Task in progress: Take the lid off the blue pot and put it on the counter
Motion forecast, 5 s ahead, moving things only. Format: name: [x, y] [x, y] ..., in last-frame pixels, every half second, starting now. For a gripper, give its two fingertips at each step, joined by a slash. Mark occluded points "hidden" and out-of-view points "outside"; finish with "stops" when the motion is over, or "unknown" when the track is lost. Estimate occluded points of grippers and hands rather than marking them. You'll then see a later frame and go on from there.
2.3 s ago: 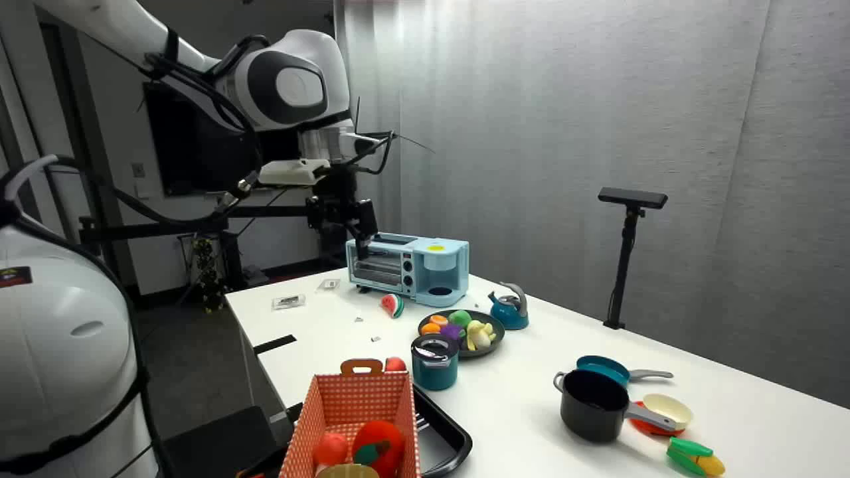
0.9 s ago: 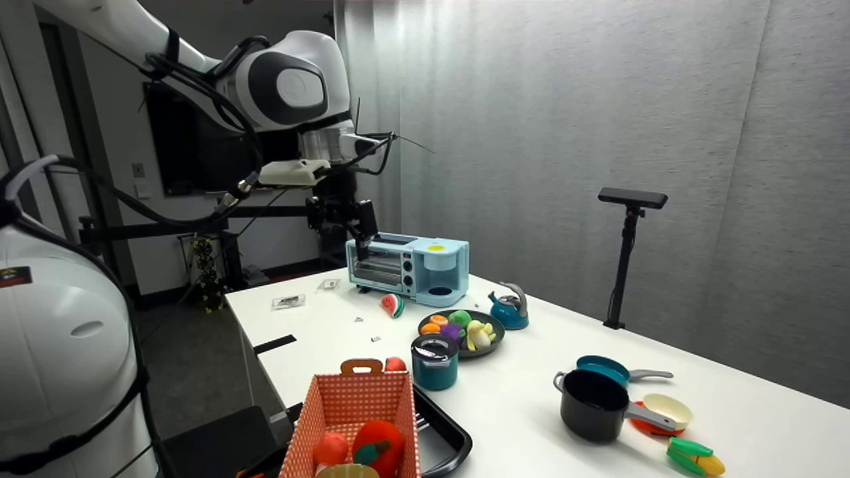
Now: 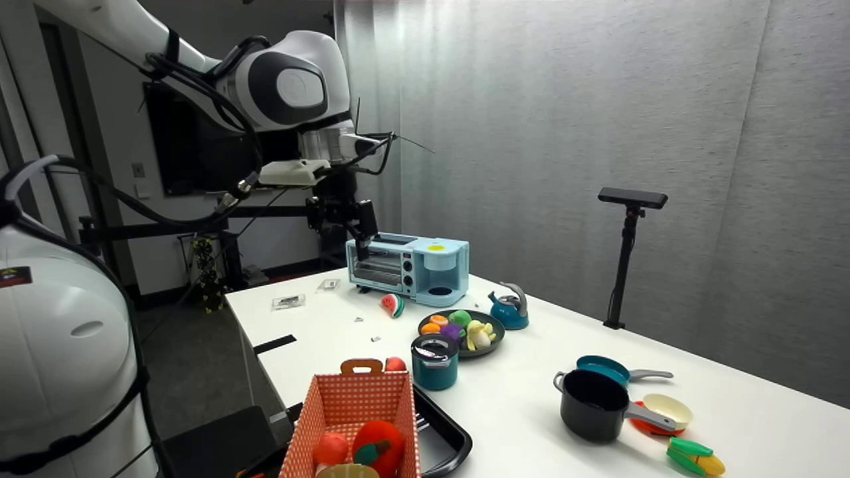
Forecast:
gripper: [364, 258]/[332, 251] [364, 258]/[332, 251] [364, 258]/[332, 251] [364, 258]/[332, 251] [364, 260]/[332, 253] [369, 269]/[337, 262] [389, 280]/[358, 274] [415, 286]/[387, 280] [438, 290]/[415, 285] [443, 297]/[431, 289] [445, 297]/[445, 286]

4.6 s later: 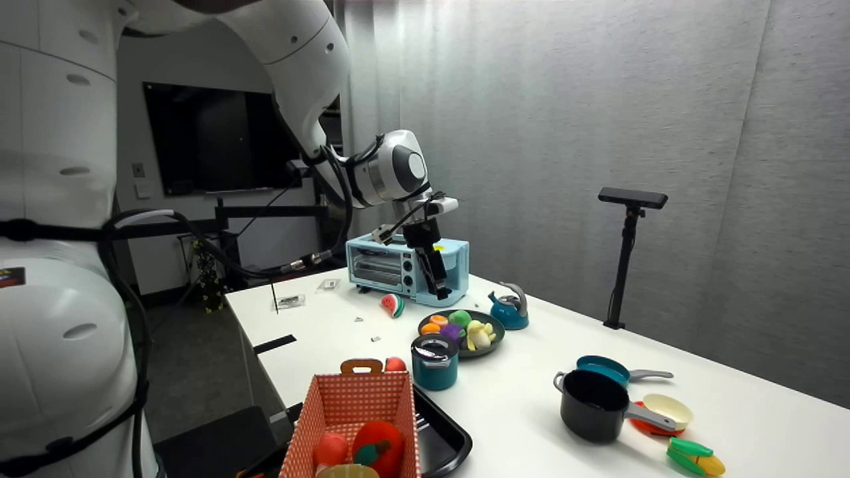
gripper: [444, 297]/[434, 288] [444, 297]/[446, 286] [444, 297]/[453, 286] [439, 297]/[450, 285] [425, 294]/[437, 281] [421, 294]/[434, 281] [421, 295]/[434, 282] [421, 295]/[433, 282] [419, 298]/[432, 285] stops

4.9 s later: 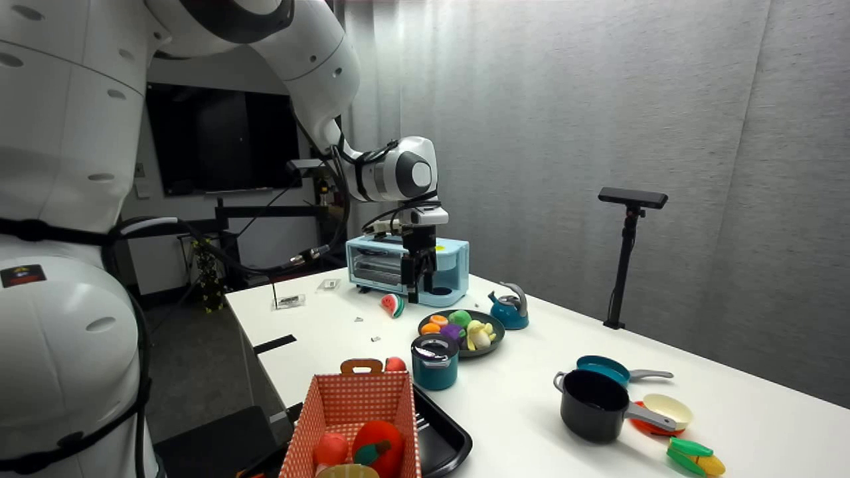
glass pot lid: [434, 347] [434, 347] [434, 347] [434, 347] [434, 346] [434, 345] [433, 347] [433, 347] [434, 347] [435, 340] [436, 327]
gripper: [415, 301]/[429, 291] [416, 300]/[430, 289] [423, 321]/[436, 309] [430, 355]/[441, 341] [436, 349]/[444, 335] [439, 340]/[446, 327] [433, 349]/[442, 335] [435, 351]/[440, 343] [439, 348]/[441, 346] [439, 345]/[441, 343] [440, 323]/[442, 320]

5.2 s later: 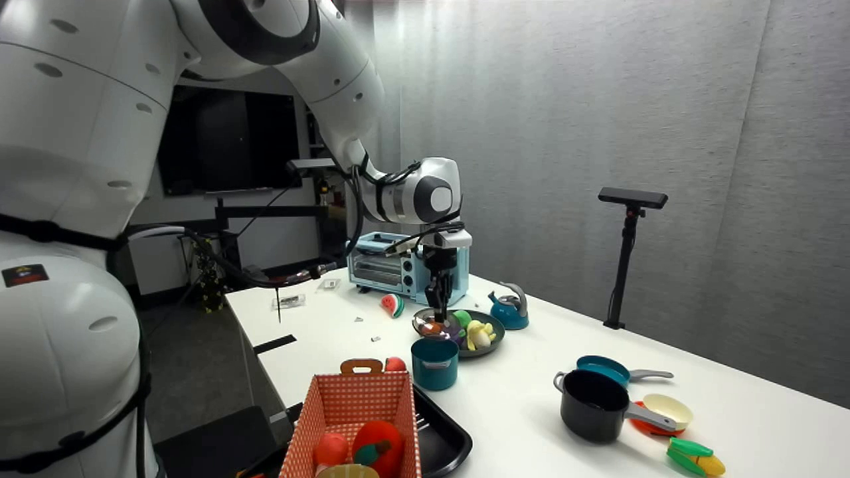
glass pot lid: [437, 323] [436, 347] [433, 381] [442, 402] [453, 404] [459, 394] [461, 389] [462, 382] [461, 373] [456, 357] [508, 368]
red checkered basket: [355, 433] [355, 433] [355, 433] [352, 432] [357, 427] [367, 423] [371, 421] [371, 422] [369, 423] stops
red plush tomato: [379, 447] [379, 447] [379, 447] [376, 450] [385, 439] [397, 427] [401, 421] [400, 419] [399, 419] [385, 429] [370, 445]
small red toy fruit: [331, 449] [331, 449] [331, 449] [331, 445] [346, 431] [356, 426] [359, 425] [358, 427] [356, 429] stops
yellow toy pineapple slice: [347, 475] [347, 475] [347, 475] [333, 474] [340, 458] [355, 453] [363, 452] [359, 457] [353, 465] [345, 474] [345, 474]
gripper: [441, 321]/[443, 319] [444, 346]/[447, 343] [437, 377]/[440, 375] [447, 398]/[449, 396] [460, 402]/[462, 400] [466, 391]/[468, 389] [467, 383]/[468, 381] [470, 380]/[471, 378] [471, 379]/[472, 378] [458, 346]/[461, 343] [449, 332]/[456, 325]

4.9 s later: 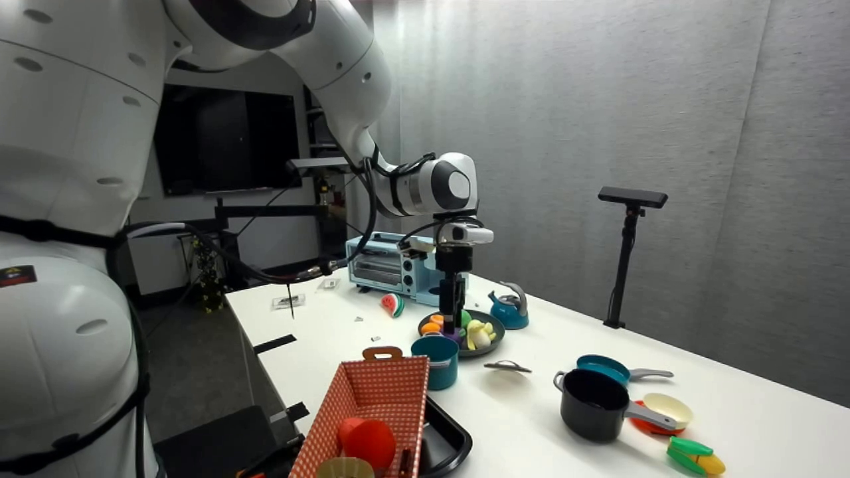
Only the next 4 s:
gripper: [451, 334]/[457, 328] [445, 331]/[453, 324] [423, 328]/[426, 321] [406, 325]/[404, 319] [393, 321]/[387, 317] [381, 320]/[369, 315] [363, 316]/[348, 311] [354, 310]/[335, 304] [350, 309]/[331, 304]

